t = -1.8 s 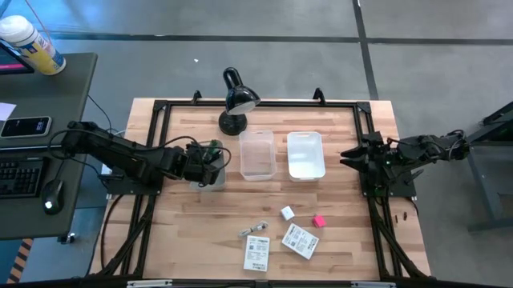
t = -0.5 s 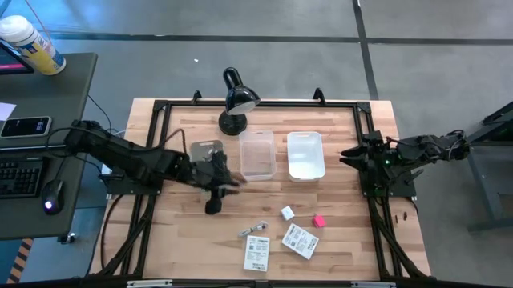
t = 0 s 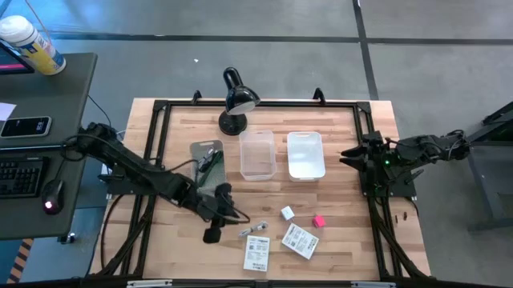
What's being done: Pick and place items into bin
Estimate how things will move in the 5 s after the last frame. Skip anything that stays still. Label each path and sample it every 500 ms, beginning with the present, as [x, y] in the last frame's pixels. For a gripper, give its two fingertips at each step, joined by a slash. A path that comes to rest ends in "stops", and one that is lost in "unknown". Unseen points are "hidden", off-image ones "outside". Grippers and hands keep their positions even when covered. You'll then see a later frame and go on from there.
small gray utility knife: [253, 230] [253, 230] [253, 230] [253, 230] [253, 230] [253, 230] [253, 230] [253, 230] [254, 229] [256, 223] [256, 206]
robot's left gripper: [239, 219]/[238, 224] [246, 229]/[246, 234] [252, 231]/[251, 235] [251, 225]/[251, 230] [253, 224]/[253, 229] [254, 221]/[254, 230] [254, 225]/[255, 235] [253, 226]/[254, 233] [254, 227]/[254, 228] [259, 222]/[259, 222] [253, 197]/[253, 198]

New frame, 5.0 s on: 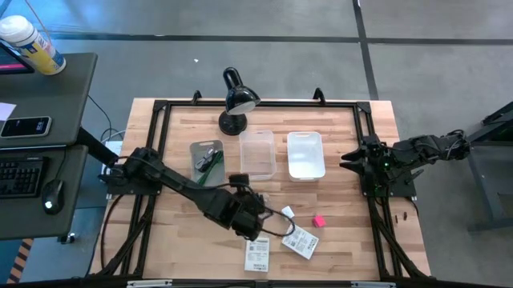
small gray utility knife: [256, 206] hidden hidden hidden hidden hidden hidden hidden hidden hidden [207, 159]
robot's left gripper: [253, 197]/[253, 198] [232, 168]/[233, 169] [209, 158]/[209, 159] [206, 162]/[207, 163] [206, 158]/[207, 158] [205, 156]/[211, 160] [215, 148]/[222, 155] [235, 149]/[238, 159] [236, 170]/[236, 180] [231, 190]/[228, 200] [230, 188]/[228, 197]
robot's right gripper: [339, 165]/[339, 159] [339, 167]/[339, 161] [339, 166]/[340, 160] [339, 162]/[340, 156] [339, 162]/[340, 157] [339, 164]/[340, 158] [339, 165]/[340, 159] [339, 165]/[340, 160] [339, 166]/[340, 161] [325, 185]/[326, 180] [324, 212]/[326, 207]

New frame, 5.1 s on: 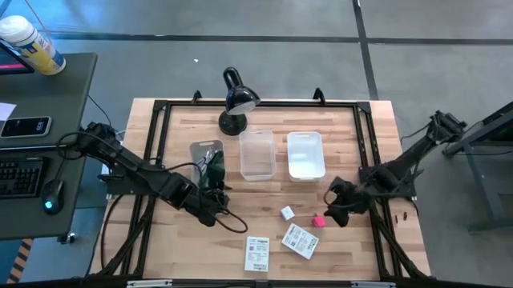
robot's right gripper: [324, 214]/[327, 209] [321, 224]/[324, 219] [320, 226]/[326, 221] [318, 223]/[327, 216] [316, 226]/[325, 219] stops

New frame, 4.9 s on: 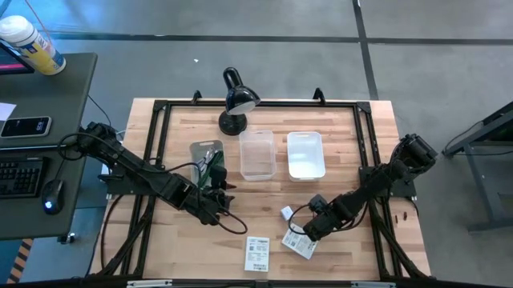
pink cube: hidden hidden hidden [304, 172] [284, 157] [264, 165] [260, 166] stops
robot's left gripper: [236, 187]/[234, 196] [236, 187]/[234, 196] [237, 186]/[235, 195] [238, 186]/[237, 195] [235, 180]/[236, 190] [233, 178]/[234, 188] stops
robot's right gripper: [317, 226]/[323, 221] [316, 224]/[322, 219] [310, 205]/[316, 201] [302, 175]/[307, 171] [280, 161]/[285, 157] [265, 154]/[268, 152] [267, 154]/[270, 151] [282, 177]/[285, 173] [293, 200]/[296, 195] [296, 216]/[299, 211] [290, 223]/[294, 218]

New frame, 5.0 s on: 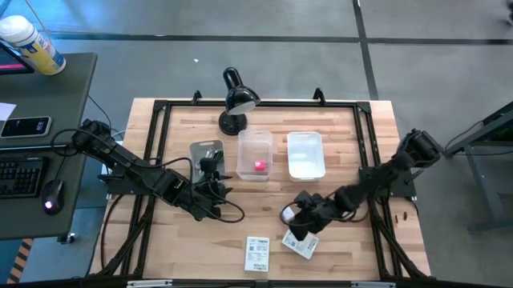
robot's right gripper: [290, 223]/[294, 218] [286, 219]/[292, 214] [290, 226]/[294, 222] [289, 217]/[293, 213] [283, 216]/[292, 210] stops

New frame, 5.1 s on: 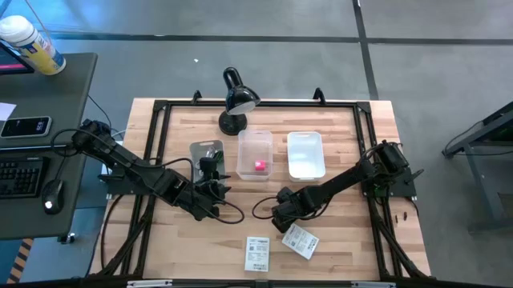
white cube: hidden hidden [284, 202] [280, 181] [273, 153] [265, 148] [258, 148] [256, 147] stops
robot's left gripper: [230, 177]/[231, 186] [230, 177]/[231, 186] [230, 177]/[231, 186] [231, 176]/[232, 186] [233, 176]/[233, 186] [233, 175]/[234, 185] [233, 175]/[234, 185] [233, 174]/[234, 184] [233, 174]/[234, 184] [233, 174]/[234, 184] [247, 194]/[246, 204]
robot's right gripper: [285, 216]/[292, 210] [285, 217]/[292, 210] [282, 211]/[288, 204] [277, 189]/[282, 182] [270, 158]/[276, 151] [257, 153]/[262, 147] [255, 154]/[260, 148] [255, 153]/[261, 147] [256, 157]/[262, 149] [275, 177]/[280, 167] [306, 214]/[309, 202]

